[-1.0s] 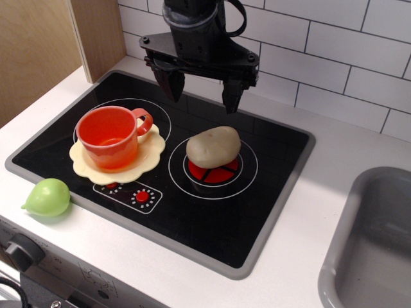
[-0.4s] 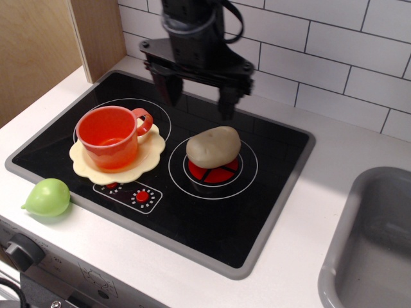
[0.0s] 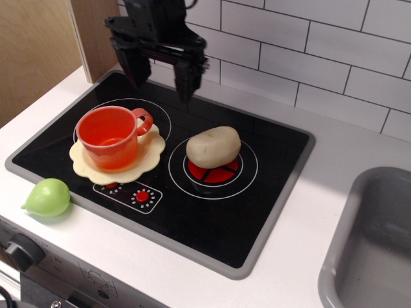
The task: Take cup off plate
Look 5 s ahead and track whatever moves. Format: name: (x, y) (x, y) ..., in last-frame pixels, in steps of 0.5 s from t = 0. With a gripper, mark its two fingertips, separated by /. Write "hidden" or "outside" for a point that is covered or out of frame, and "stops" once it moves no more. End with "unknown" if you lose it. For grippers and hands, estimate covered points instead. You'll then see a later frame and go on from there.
red plastic cup: (112, 138) (112, 138) (112, 138) (112, 131) (113, 119) (113, 107) (108, 94) (102, 81) (113, 77) (121, 87) (120, 87)
black robot gripper: (138, 88)/(185, 103) (132, 92)/(170, 111) (132, 104)/(164, 127) (131, 106)/(156, 123) (138, 104)/(152, 114) (142, 99)/(148, 104) (138, 89)/(141, 94) (134, 78)/(135, 84) (144, 74)/(146, 80) (148, 83)/(150, 91) (146, 78)/(149, 94)

